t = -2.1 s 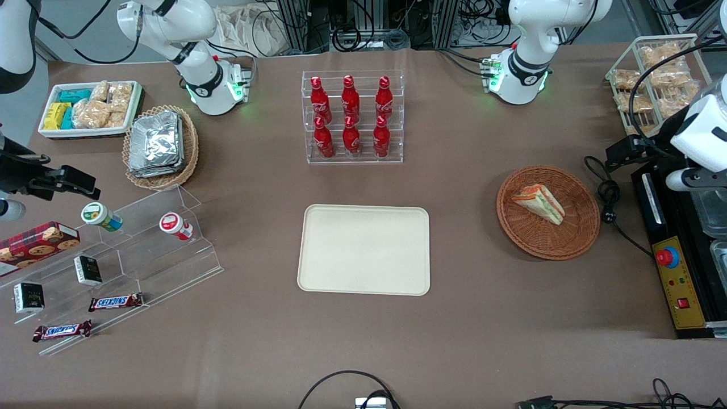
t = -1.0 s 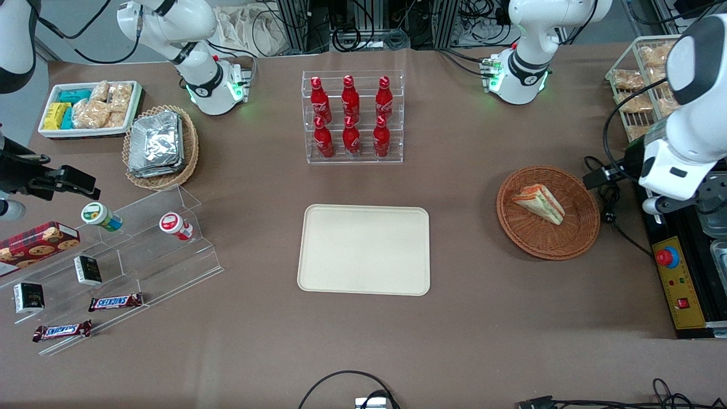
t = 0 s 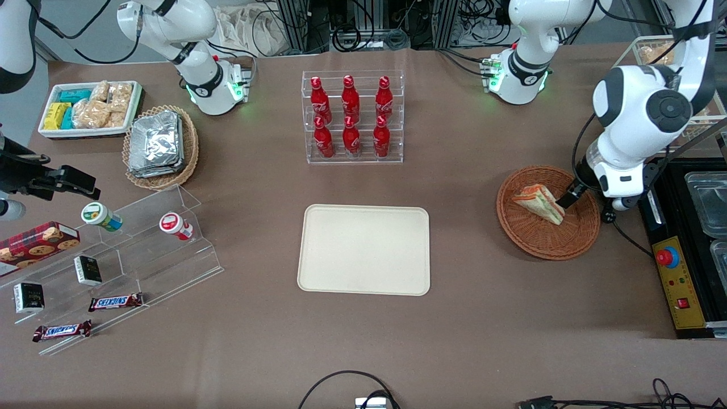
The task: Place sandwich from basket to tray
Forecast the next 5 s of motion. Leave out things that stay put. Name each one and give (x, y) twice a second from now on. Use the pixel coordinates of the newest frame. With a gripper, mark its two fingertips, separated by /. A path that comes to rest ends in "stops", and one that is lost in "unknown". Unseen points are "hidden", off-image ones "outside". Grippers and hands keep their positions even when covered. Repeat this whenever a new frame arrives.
wrapped triangular sandwich: (541, 203) (541, 203) (541, 203) (541, 203) (541, 203) (541, 204) (541, 204) (551, 200) (555, 205) (533, 209) (500, 216)
gripper: (560, 203)/(579, 179) (548, 209)/(563, 185) (542, 213)/(556, 189) (534, 212)/(546, 189) (523, 208)/(535, 189) (521, 207)/(531, 192) (524, 203)/(530, 197) (537, 188)/(546, 184) (549, 187)/(557, 186) (531, 188)/(537, 188) (487, 197)/(493, 197)

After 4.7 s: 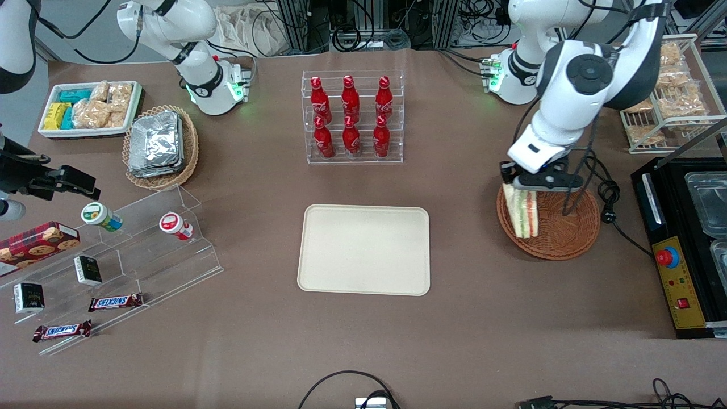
wrapped triangular sandwich: (523, 210) (487, 220) (451, 230) (426, 240) (417, 245) (411, 248) (406, 251) stops
gripper: (516, 189)/(523, 190) (478, 200)/(484, 201) (447, 205)/(453, 207) (424, 215)/(430, 217) (408, 223)/(414, 224) (404, 234)/(410, 235) (401, 234)/(413, 236) (391, 240)/(422, 241) (417, 259)/(451, 253) (483, 269)/(518, 253) (538, 255)/(575, 235)

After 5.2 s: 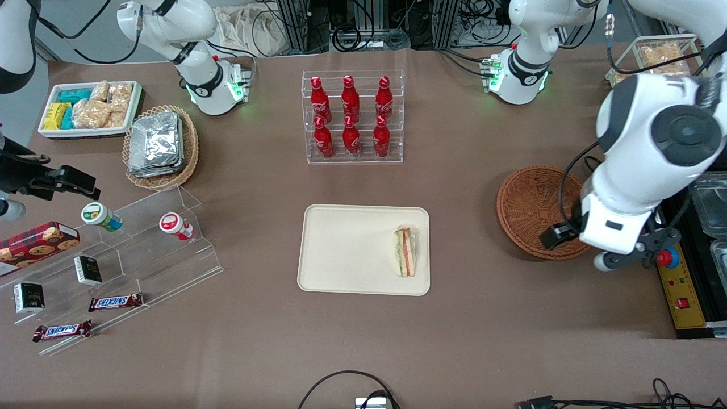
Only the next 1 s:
gripper: (551, 246)/(589, 229) (596, 212)/(639, 200) (618, 166)/(664, 158)

